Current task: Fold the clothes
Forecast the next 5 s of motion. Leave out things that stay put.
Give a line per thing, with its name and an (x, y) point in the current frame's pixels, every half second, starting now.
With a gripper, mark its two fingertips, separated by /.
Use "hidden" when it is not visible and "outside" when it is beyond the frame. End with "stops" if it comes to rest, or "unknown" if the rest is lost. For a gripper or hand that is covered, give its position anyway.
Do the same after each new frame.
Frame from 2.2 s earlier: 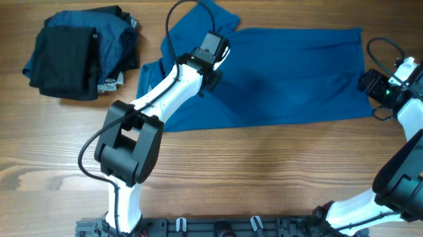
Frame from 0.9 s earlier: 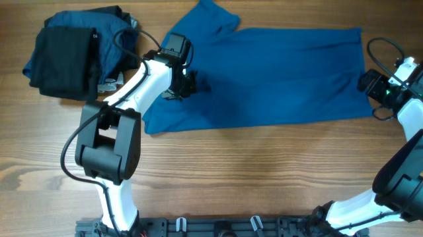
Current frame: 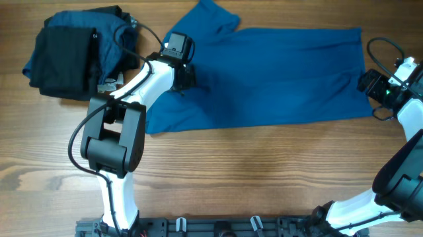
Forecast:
robot's left gripper: (184, 82)/(184, 82) (178, 59)/(181, 59) (171, 69)/(171, 69) (175, 69)/(175, 69) (173, 62)/(173, 62) (198, 57)/(198, 57) (214, 71)/(214, 71) (180, 46)/(180, 46) (162, 55)/(163, 55) (162, 53)/(162, 53) (165, 55)/(165, 55)
robot's right gripper: (360, 78)/(386, 92) (360, 78)/(386, 92) (360, 78)/(386, 92) (360, 78)/(386, 92) (360, 78)/(386, 92) (360, 78)/(386, 92) (360, 78)/(386, 92) (360, 78)/(386, 92) (375, 58)/(403, 71) (359, 84)/(360, 85) (351, 78)/(351, 78)

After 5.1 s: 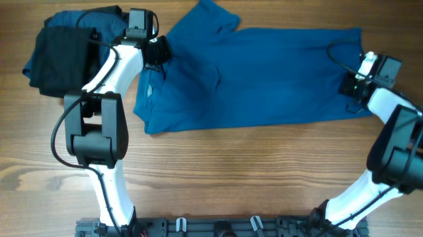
blue t-shirt: (254, 79) (255, 80) (256, 92) (255, 99) stops
robot's left gripper: (165, 55)/(165, 55) (165, 70)/(165, 70) (164, 87)/(164, 87) (161, 62)/(168, 60) (156, 46)/(170, 42) (160, 54)/(175, 50) (181, 22)/(192, 20) (184, 6)/(196, 5) (192, 24)/(202, 25) (190, 28)/(196, 28) (187, 28)/(194, 28)
robot's right gripper: (347, 83)/(347, 83) (350, 92)/(350, 92) (355, 105)/(356, 105) (357, 98)/(366, 103) (381, 41)/(397, 47) (359, 58)/(374, 64) (358, 60)/(372, 66) (358, 62)/(372, 67) (357, 62)/(372, 67) (357, 62)/(372, 67) (359, 55)/(380, 57)

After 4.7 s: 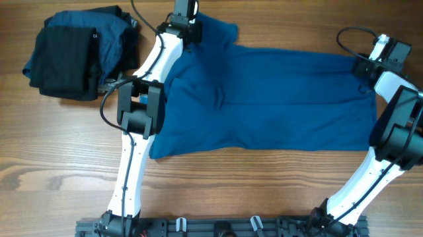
blue t-shirt: (254, 99) (254, 99) (254, 99) (255, 98) (255, 102) (254, 111) (250, 119) (249, 123) stops
robot's left gripper: (188, 28)/(194, 29) (188, 28)/(193, 28) (190, 28)/(190, 28) (183, 23)/(183, 23) (170, 36)/(170, 36) (168, 68)/(168, 68) (165, 94)/(165, 94) (159, 103)/(159, 103) (160, 128)/(160, 128) (156, 131)/(156, 131) (150, 116)/(159, 113)
robot's right gripper: (357, 60)/(376, 64) (358, 57)/(375, 59) (361, 57)/(361, 57) (368, 48)/(368, 48) (361, 61)/(361, 61) (377, 76)/(377, 76) (374, 96)/(374, 96) (369, 107)/(370, 107) (376, 112)/(376, 112) (366, 122)/(367, 123) (380, 95)/(394, 102)

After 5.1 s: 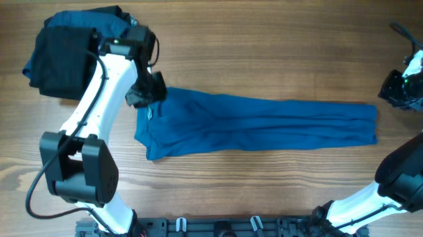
blue t-shirt: (249, 124) (249, 124) (249, 117) (247, 104) (246, 99) stops
robot's left gripper: (149, 103)/(160, 100) (173, 99)/(174, 99) (178, 97)/(178, 97) (178, 63)/(179, 63) (155, 48)/(160, 46) (120, 61)/(150, 46) stops
robot's right gripper: (381, 95)/(386, 98) (354, 121)/(357, 123) (355, 112)/(355, 112) (347, 82)/(354, 85) (293, 68)/(303, 64) (226, 87)/(236, 75) (224, 94)/(230, 84) (226, 103)/(231, 95) (223, 103)/(229, 94) (223, 112)/(226, 108) (218, 113)/(223, 107)

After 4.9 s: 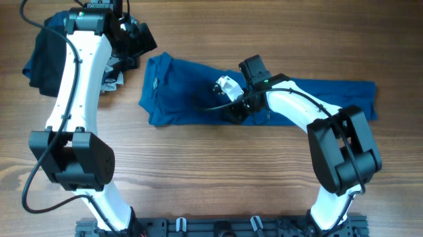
robot's right gripper: (219, 118)/(224, 113) (272, 86)/(280, 84) (342, 96)/(350, 101) (340, 101)/(347, 108) (342, 101)/(349, 108) (342, 100)/(349, 107) (344, 104)/(345, 105) (351, 116)/(351, 116) (342, 123)/(349, 131) (382, 65)/(407, 78) (372, 86)/(382, 90)

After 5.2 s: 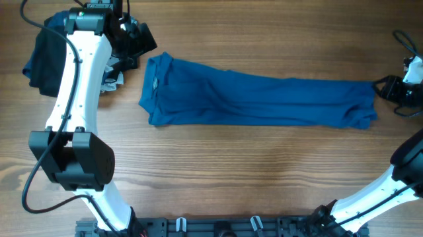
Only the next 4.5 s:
robot's left gripper: (120, 61)/(150, 46) (120, 61)/(150, 46) (120, 61)/(150, 46) (120, 61)/(150, 46) (120, 61)/(150, 46) (120, 61)/(150, 46) (120, 61)/(150, 46) (127, 37)/(155, 22) (202, 70)/(215, 66) (201, 86)/(208, 84)
robot's right gripper: (373, 84)/(383, 88) (365, 93)/(372, 96) (371, 78)/(371, 78) (366, 64)/(366, 64) (356, 85)/(356, 85) (340, 107)/(340, 107) (358, 83)/(358, 83) (368, 70)/(399, 84) stops

